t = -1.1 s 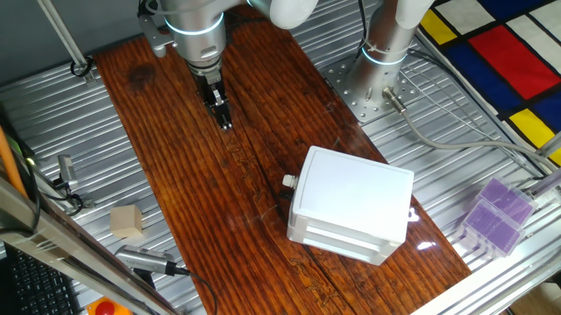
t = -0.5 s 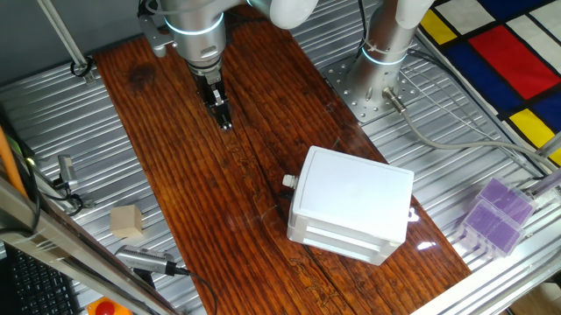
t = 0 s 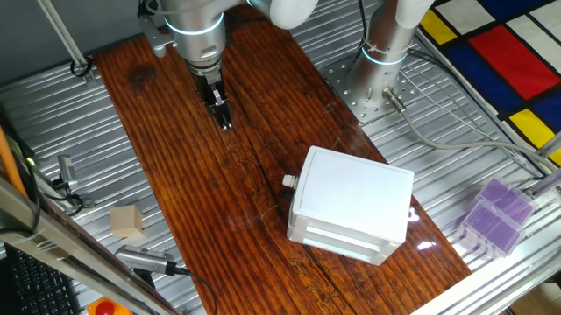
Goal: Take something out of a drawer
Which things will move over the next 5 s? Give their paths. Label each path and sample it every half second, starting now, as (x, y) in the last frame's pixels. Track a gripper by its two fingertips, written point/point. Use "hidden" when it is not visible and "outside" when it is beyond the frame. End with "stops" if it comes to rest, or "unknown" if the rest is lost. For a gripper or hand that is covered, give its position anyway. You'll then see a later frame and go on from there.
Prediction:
gripper: (224, 127)/(208, 98) (225, 127)/(208, 99) (223, 121)/(211, 110) (218, 116)/(216, 115) (218, 115)/(216, 115) (218, 115)/(216, 115) (218, 115)/(216, 115) (218, 115)/(216, 115) (217, 115)/(217, 115) (218, 115)/(218, 115) (221, 121)/(221, 121)

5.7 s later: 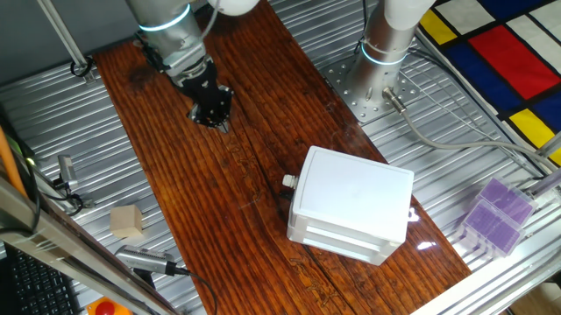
gripper: (224, 130)/(224, 130) (224, 130)/(224, 130) (224, 130)/(224, 130) (224, 130)/(224, 130) (225, 132)/(225, 132) (237, 141)/(237, 141) (249, 157)/(249, 157) (255, 165)/(255, 165) stops

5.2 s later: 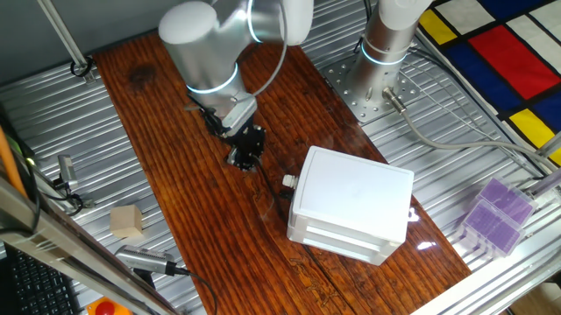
gripper: (256, 166)/(256, 168) (258, 164)/(254, 169) (260, 167)/(256, 173) (271, 182)/(264, 195) (276, 185)/(270, 198) (281, 187)/(275, 200) (283, 188)/(278, 200) (282, 190)/(279, 197) (280, 190)/(277, 196) (277, 187)/(274, 194) (273, 186)/(270, 192)

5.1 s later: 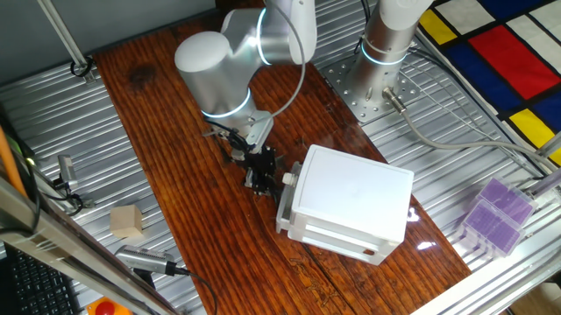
white plastic drawer: (330, 210) (329, 209) (325, 208) (322, 206) (316, 204) (309, 202) (304, 199) (302, 198) (301, 198) stops
yellow and grey box with green button: hidden hidden hidden hidden (296, 194) (289, 192) (285, 190) (283, 189) (282, 188) stops
gripper: (272, 186)/(269, 192) (271, 183)/(268, 190) (268, 182)/(265, 189) (263, 180)/(260, 187) (257, 178)/(254, 185) (251, 175)/(248, 181) (246, 172)/(243, 178) (244, 172)/(241, 179) (243, 171)/(240, 177) stops

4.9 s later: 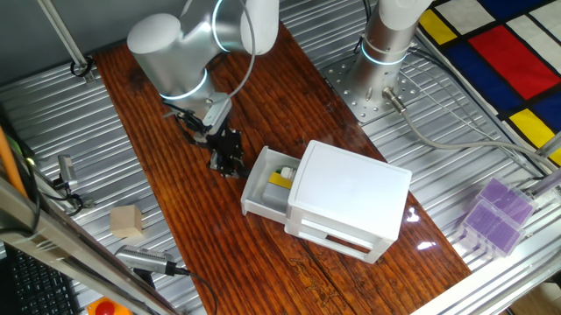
gripper: (240, 168)/(237, 175) (240, 168)/(237, 174) (241, 164)/(235, 177) (253, 162)/(244, 181) (266, 162)/(258, 182) (273, 166)/(265, 185) (276, 169)/(268, 191) (279, 169)/(270, 195) (279, 172)/(270, 198) (279, 173)/(270, 199) (279, 176)/(270, 197)

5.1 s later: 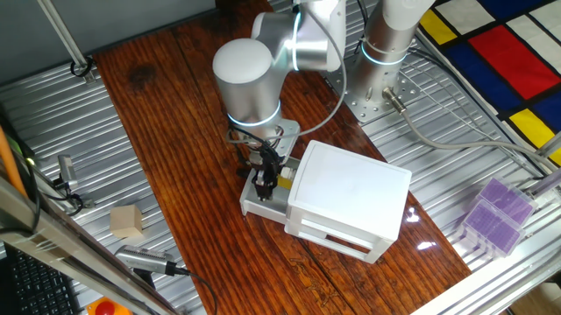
yellow and grey box with green button: (280, 186) (278, 179) (277, 175) (274, 171) (273, 165) (273, 164) (272, 162) (267, 158) (258, 151) (238, 142) (231, 142)
gripper: (279, 176)/(270, 197) (277, 170)/(267, 190) (274, 166)/(264, 186) (273, 160)/(262, 181) (271, 157)/(260, 178) (271, 154)/(261, 175) (269, 151)/(258, 172) (265, 146)/(254, 168) (257, 138)/(245, 159) (237, 127)/(224, 148) (231, 127)/(216, 146)

